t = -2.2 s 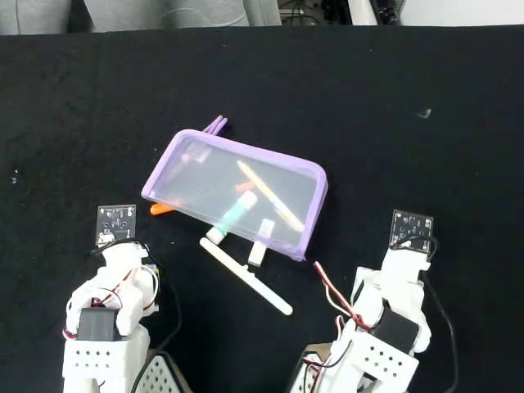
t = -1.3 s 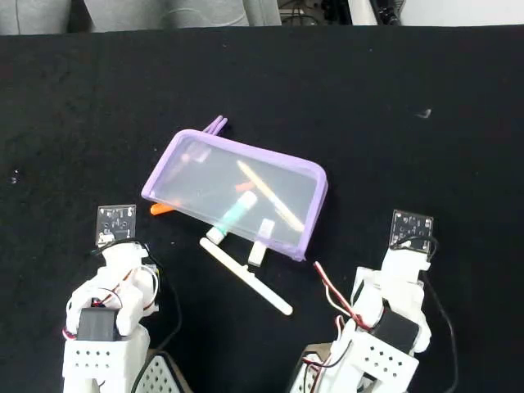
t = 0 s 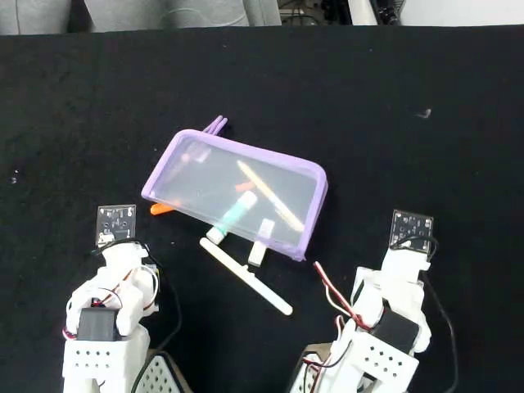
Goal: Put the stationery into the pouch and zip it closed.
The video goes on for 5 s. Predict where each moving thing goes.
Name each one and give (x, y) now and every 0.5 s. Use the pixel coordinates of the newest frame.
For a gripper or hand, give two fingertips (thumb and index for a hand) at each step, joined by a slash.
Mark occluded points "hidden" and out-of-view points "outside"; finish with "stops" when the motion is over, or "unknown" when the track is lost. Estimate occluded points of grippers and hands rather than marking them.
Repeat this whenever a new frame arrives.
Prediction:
translucent pouch with purple trim: (236, 193) (236, 193) (236, 193) (236, 193) (236, 193) (236, 193) (236, 193) (236, 193) (222, 197) (193, 208) (181, 219)
right gripper: (383, 270)/(393, 273) (383, 270)/(393, 273) (383, 270)/(393, 273) (379, 263)/(388, 266) (377, 237)/(387, 239) (373, 193)/(384, 194) (337, 138)/(347, 138) (335, 140)/(345, 140) (328, 171)/(338, 171) (286, 186)/(296, 182) (284, 186)/(293, 182)

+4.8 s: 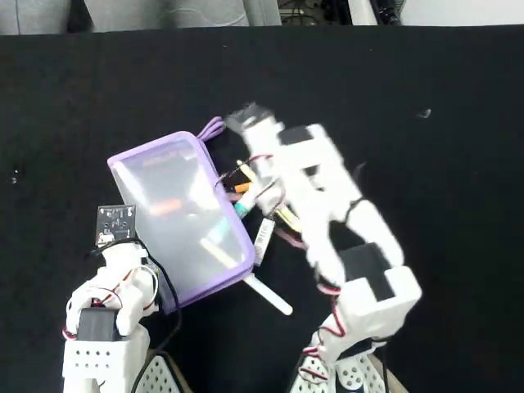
translucent pouch with purple trim: (181, 219) (181, 219) (181, 219) (190, 218) (194, 217) (193, 218) (193, 218) (193, 218) (195, 219) (204, 226) (203, 226)
left gripper: (124, 267)/(134, 267) (124, 267)/(134, 267) (124, 267)/(134, 267) (148, 267)/(157, 268) (150, 260)/(159, 262) (98, 227)/(107, 227) (45, 187)/(54, 184) (71, 174)/(80, 169) (102, 175)/(110, 170) (148, 168)/(156, 164) (130, 172)/(137, 168)
right gripper: (269, 192)/(278, 188) (307, 175)/(316, 173) (344, 158)/(353, 158) (359, 151)/(368, 151) stops

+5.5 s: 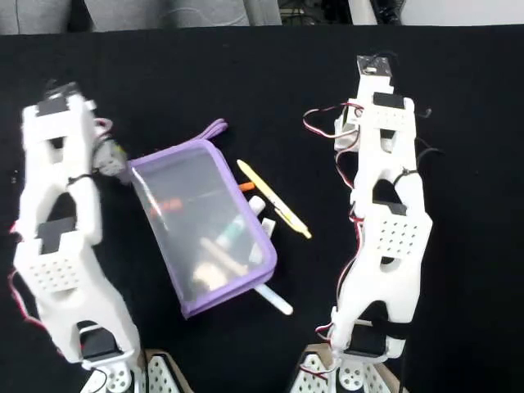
translucent pouch with purple trim: (202, 226) (266, 207) (297, 194) (297, 194) (297, 194) (296, 194) (296, 195) (277, 210) (249, 218) (229, 221) (227, 218)
yellow pen: (273, 199) (289, 189) (297, 184) stops
left gripper: (111, 177)/(119, 173) (183, 175)/(191, 172) (184, 174)/(193, 171) (108, 177)/(115, 174) (108, 176)/(115, 173) (108, 176)/(115, 172) (108, 175)/(115, 172) (108, 172)/(115, 168) (108, 169)/(115, 165) (108, 167)/(115, 163) (108, 165)/(115, 161)
right gripper: (359, 151)/(368, 151) (359, 151)/(368, 151) (359, 151)/(368, 151) (368, 103)/(378, 106) (317, 107)/(326, 111) (347, 144)/(356, 145) (377, 180)/(386, 179) (338, 206)/(347, 203) (340, 192)/(349, 186) (336, 155)/(348, 146) (305, 124)/(326, 110)
human hand: outside outside outside (346, 391)/(379, 370) (259, 391)/(314, 363) outside outside outside outside outside (309, 391)/(283, 367)

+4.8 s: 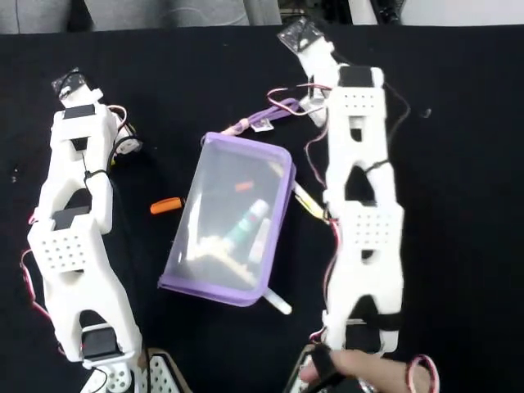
translucent pouch with purple trim: (228, 219) (225, 216) (224, 215) (223, 213) (223, 213) (223, 213) (225, 210) (226, 207) (257, 179) (310, 150) (316, 148)
yellow pen: (295, 187) (295, 187) (295, 187) (295, 187) (295, 187) (295, 187) (295, 187) (295, 187) (303, 182) (325, 168) (326, 167)
right gripper: (319, 121)/(337, 111) (283, 129)/(309, 109) (289, 125)/(307, 111) (295, 122)/(305, 114) (297, 120)/(304, 115) (296, 120)/(303, 115) (323, 117)/(330, 112) (350, 114)/(357, 109) (444, 130)/(451, 126) (515, 175)/(522, 172) (509, 200)/(516, 196)
human hand: (327, 391)/(302, 375) (282, 391)/(254, 355) (298, 391)/(269, 369) (313, 391)/(285, 384) (319, 391)/(292, 389) (319, 391)/(294, 387) outside outside outside outside outside

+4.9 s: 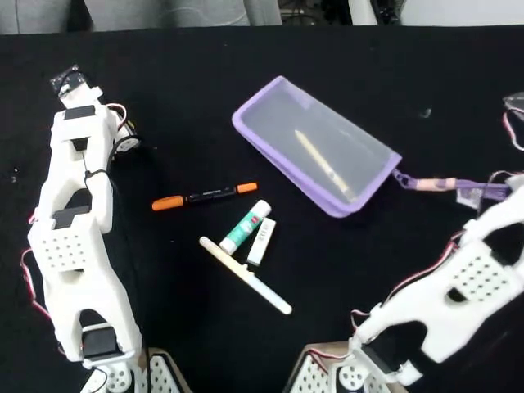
translucent pouch with purple trim: (317, 147) (313, 150) (309, 151) (309, 151) (309, 151) (307, 153) (319, 144) (331, 135) (420, 121) (431, 121) (400, 126)
yellow pen: (327, 167) (324, 167) (323, 167) (323, 167) (323, 167) (321, 168) (323, 169) (324, 171) (336, 167) stops
right gripper: (511, 194)/(518, 190) (500, 225)/(508, 220) (476, 245)/(486, 238) (398, 222)/(418, 205) (388, 206)/(415, 188) (396, 196)/(404, 190) (423, 151)/(431, 145) (449, 106)/(458, 100) (495, 71)/(503, 64) (507, 68)/(516, 62) (417, 86)/(427, 81)

